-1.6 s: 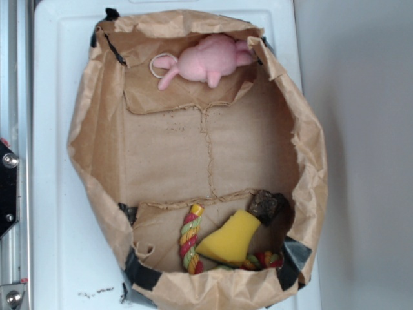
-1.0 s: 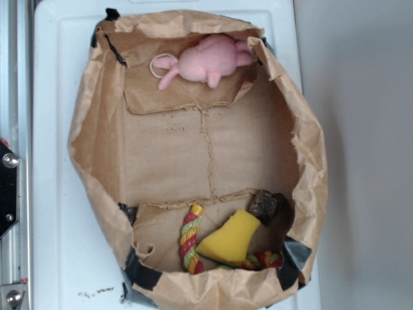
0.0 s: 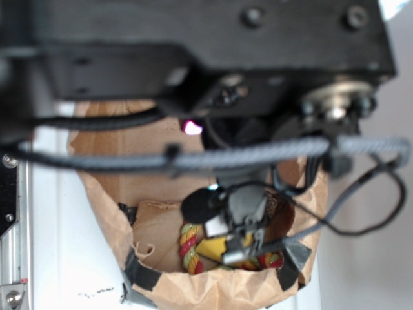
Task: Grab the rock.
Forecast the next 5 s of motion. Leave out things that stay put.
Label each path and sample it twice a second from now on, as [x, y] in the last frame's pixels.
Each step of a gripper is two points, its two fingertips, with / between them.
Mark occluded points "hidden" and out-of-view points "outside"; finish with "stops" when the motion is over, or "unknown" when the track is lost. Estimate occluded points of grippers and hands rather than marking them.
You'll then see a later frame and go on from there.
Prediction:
black robot gripper: [234, 231]/[232, 155] [226, 215]/[224, 143] [219, 198]/[216, 131] [229, 200]/[226, 134] [250, 214]/[247, 149] [263, 239]/[257, 170] [289, 252]/[279, 181] [296, 231]/[285, 167] [274, 219]/[266, 155] [251, 206]/[246, 144] [242, 202]/[238, 140]

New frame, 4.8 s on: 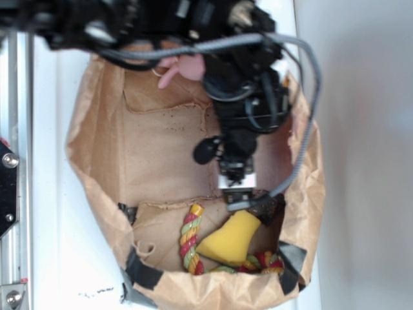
black robot gripper: [237, 199]/[235, 137] [248, 208]/[244, 146] [259, 217]/[253, 155] [270, 226]/[262, 164] [279, 232]/[269, 170] [284, 237]/[274, 176] [287, 240]/[276, 180] [286, 242]/[276, 183] [285, 242]/[276, 183] [284, 242]/[275, 184] [279, 244]/[272, 186]

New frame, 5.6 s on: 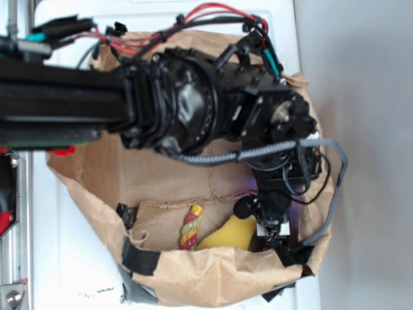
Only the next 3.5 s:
yellow sponge: [230, 240] [230, 240] [230, 240] [230, 240] [215, 249] [195, 259] stops
multicolored twisted rope: [218, 252] [218, 252] [218, 252] [218, 252] [226, 252] [236, 253] [240, 256] [240, 256]
black robot gripper: [272, 245]/[268, 187] [271, 247]/[267, 191] [272, 246]/[268, 196] [272, 243]/[268, 204] [251, 248]/[247, 214] [224, 256]/[221, 224] [226, 243]/[223, 211] [225, 243]/[223, 208]

